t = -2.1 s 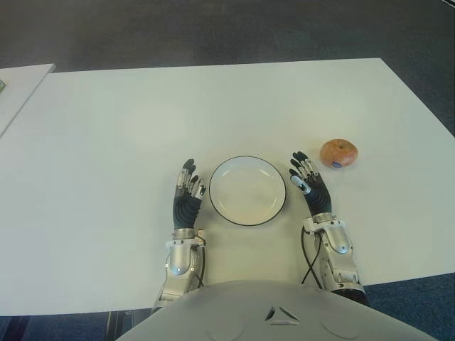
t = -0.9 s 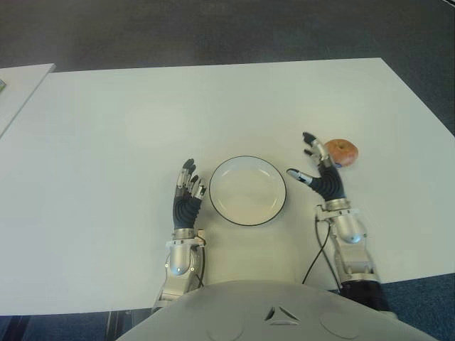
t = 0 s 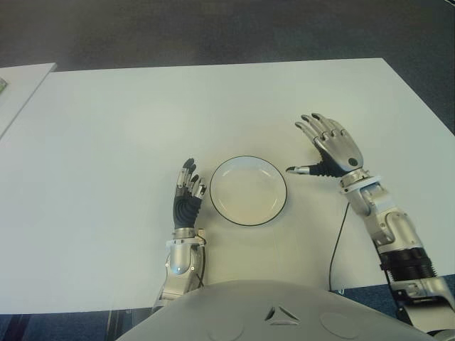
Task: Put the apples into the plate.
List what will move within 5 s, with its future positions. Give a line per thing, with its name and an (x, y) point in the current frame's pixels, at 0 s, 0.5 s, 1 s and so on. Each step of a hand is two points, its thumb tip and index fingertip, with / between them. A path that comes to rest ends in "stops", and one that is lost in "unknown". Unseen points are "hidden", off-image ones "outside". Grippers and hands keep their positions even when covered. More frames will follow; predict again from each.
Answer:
right robot hand: (287, 170)/(295, 123) (300, 165)/(308, 124) (313, 161)/(321, 126) (320, 155)/(330, 123) (322, 158)/(331, 127) (321, 158)/(331, 126) (318, 157)/(328, 126) (311, 156)/(323, 124) (313, 154)/(326, 125) stops

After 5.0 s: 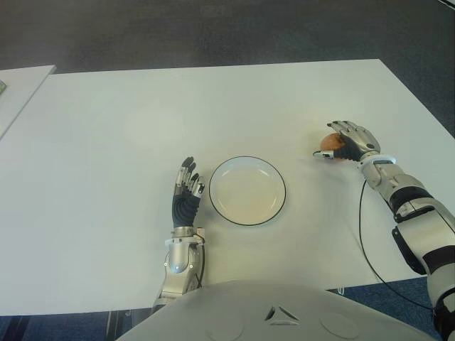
red-yellow apple: (337, 147) (337, 147) (339, 146) (340, 146) (341, 146) (341, 146) (340, 140) (338, 132) (331, 128) (304, 139) (276, 149)
right robot hand: (313, 153)/(327, 125) (313, 153)/(327, 125) (315, 152)/(331, 127) (315, 151)/(333, 128) (314, 151)/(334, 130) (314, 150)/(336, 131) (314, 145)/(334, 125) (313, 138)/(332, 117) (308, 136)/(325, 113) (284, 153)/(295, 124) (259, 169)/(265, 134)

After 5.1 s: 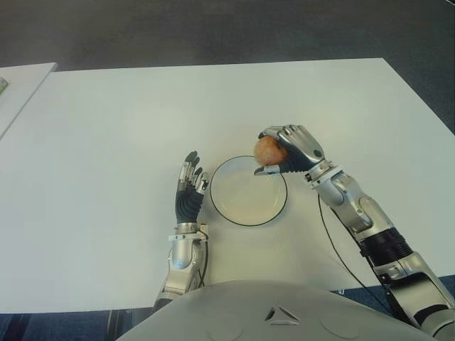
red-yellow apple: (271, 151) (258, 171) (251, 185) (252, 189) (254, 188) (258, 184) (259, 183) (259, 183) (259, 184) (261, 180) (266, 171)
right robot hand: (255, 173)/(259, 136) (245, 197)/(244, 156) (240, 213)/(236, 171) (241, 217)/(236, 175) (242, 215)/(239, 174) (243, 209)/(243, 172) (242, 207)/(244, 170) (242, 207)/(244, 171) (243, 208)/(244, 172) (246, 203)/(246, 167) (251, 194)/(251, 158)

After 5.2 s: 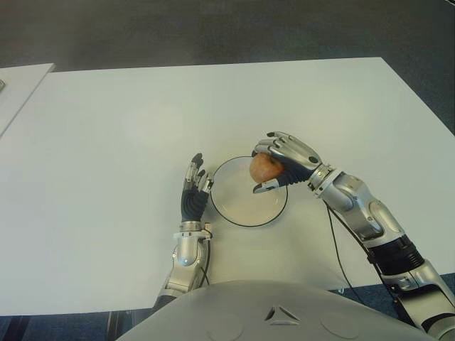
red-yellow apple: (267, 168) (268, 184) (259, 203) (245, 206) (238, 204) (249, 207) (260, 206) (265, 203) (260, 206) stops
left robot hand: (211, 173)/(200, 153) (211, 173)/(201, 153) (212, 173)/(201, 153) (212, 173)/(201, 153) (212, 172)/(201, 153) (210, 171)/(200, 150) (208, 168)/(199, 147) (208, 167)/(199, 146) (206, 166)/(197, 145) (202, 175)/(192, 155) (199, 183)/(187, 166)
right robot hand: (253, 191)/(252, 155) (254, 181)/(251, 143) (252, 178)/(247, 134) (252, 178)/(247, 135) (253, 176)/(248, 134) (260, 158)/(259, 124) (289, 138)/(285, 116) (321, 129)/(310, 116) (325, 141)/(311, 132) (315, 149)/(309, 136) (304, 156)/(306, 139)

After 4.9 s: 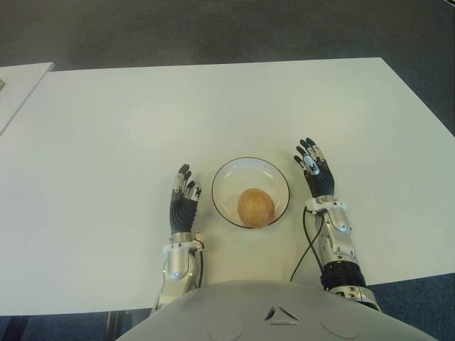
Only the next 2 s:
right robot hand: (305, 156)/(307, 139) (298, 155)/(303, 136) (296, 154)/(302, 133) (295, 156)/(303, 133) (294, 159)/(303, 135)

